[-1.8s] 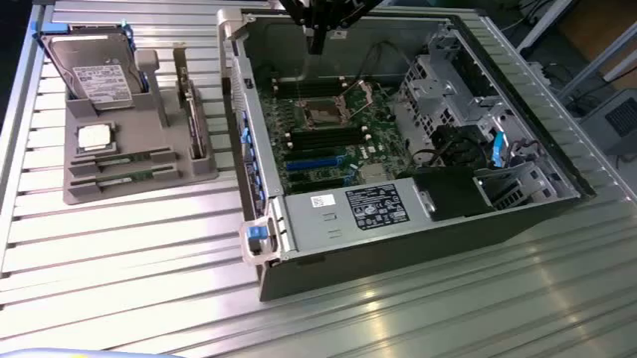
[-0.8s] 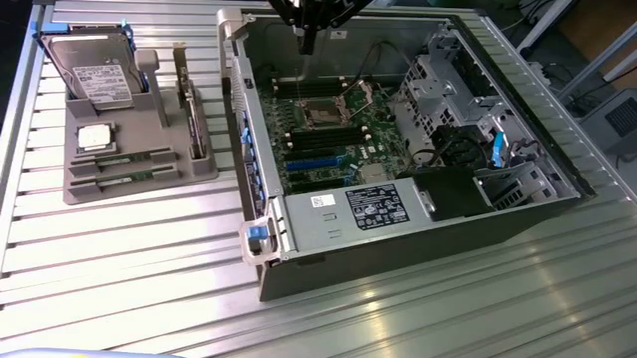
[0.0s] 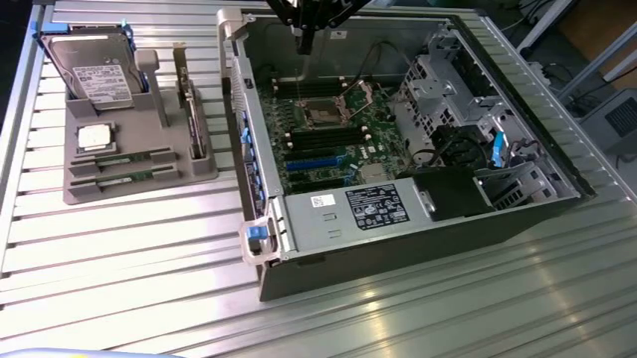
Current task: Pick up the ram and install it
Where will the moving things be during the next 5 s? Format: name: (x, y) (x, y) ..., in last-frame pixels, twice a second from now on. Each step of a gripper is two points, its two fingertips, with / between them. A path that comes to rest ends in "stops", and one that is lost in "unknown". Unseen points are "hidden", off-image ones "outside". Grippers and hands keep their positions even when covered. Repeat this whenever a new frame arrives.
black robot gripper: (301, 54)/(307, 54) (293, 54)/(299, 54) (286, 54)/(292, 54) (279, 54)/(285, 54) (272, 55)/(278, 55) (267, 55)/(273, 55) (263, 55)/(269, 55) (260, 55)/(266, 55) (255, 55)/(261, 55) (251, 55)/(257, 55) (247, 55)/(253, 55)

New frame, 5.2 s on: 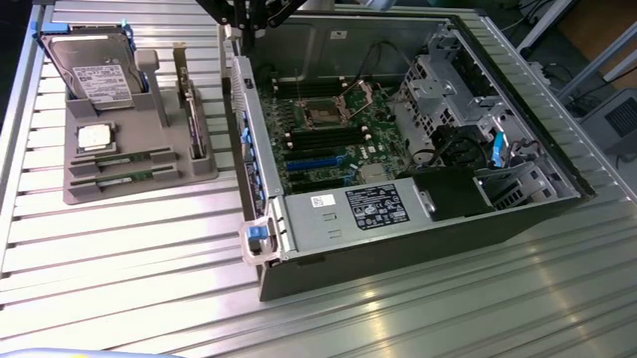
black robot gripper: (245, 55)/(251, 55) (238, 55)/(244, 55) (232, 55)/(238, 55) (227, 56)/(233, 56) (223, 56)/(229, 56) (220, 56)/(226, 56) (216, 56)/(222, 56) (213, 56)/(219, 56) (209, 56)/(215, 56) (206, 57)/(212, 57) (201, 57)/(207, 57)

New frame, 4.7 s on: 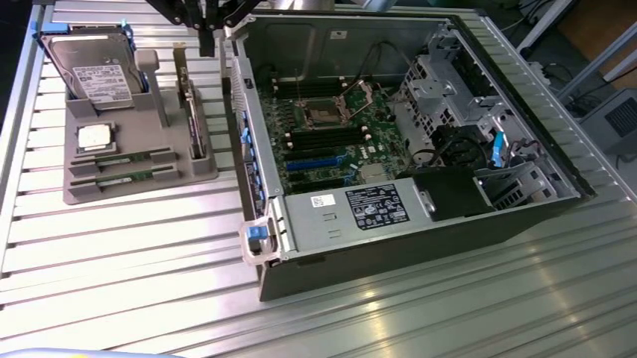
black robot gripper: (204, 57)/(210, 57) (199, 57)/(205, 57) (194, 57)/(200, 57) (189, 57)/(195, 57) (184, 57)/(190, 57) (178, 57)/(184, 57) (173, 57)/(179, 57) (168, 57)/(174, 57) (161, 57)/(167, 57) (155, 58)/(160, 58) (148, 58)/(154, 58)

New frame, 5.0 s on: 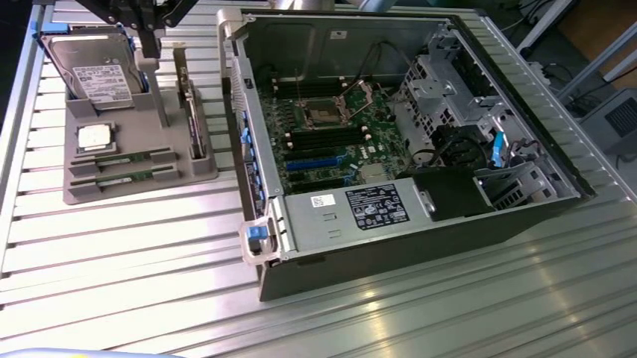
black robot gripper: (148, 58)/(154, 58) (145, 58)/(151, 58) (141, 58)/(147, 58) (138, 58)/(144, 58) (137, 59)/(143, 59) (137, 61)/(143, 61) stops

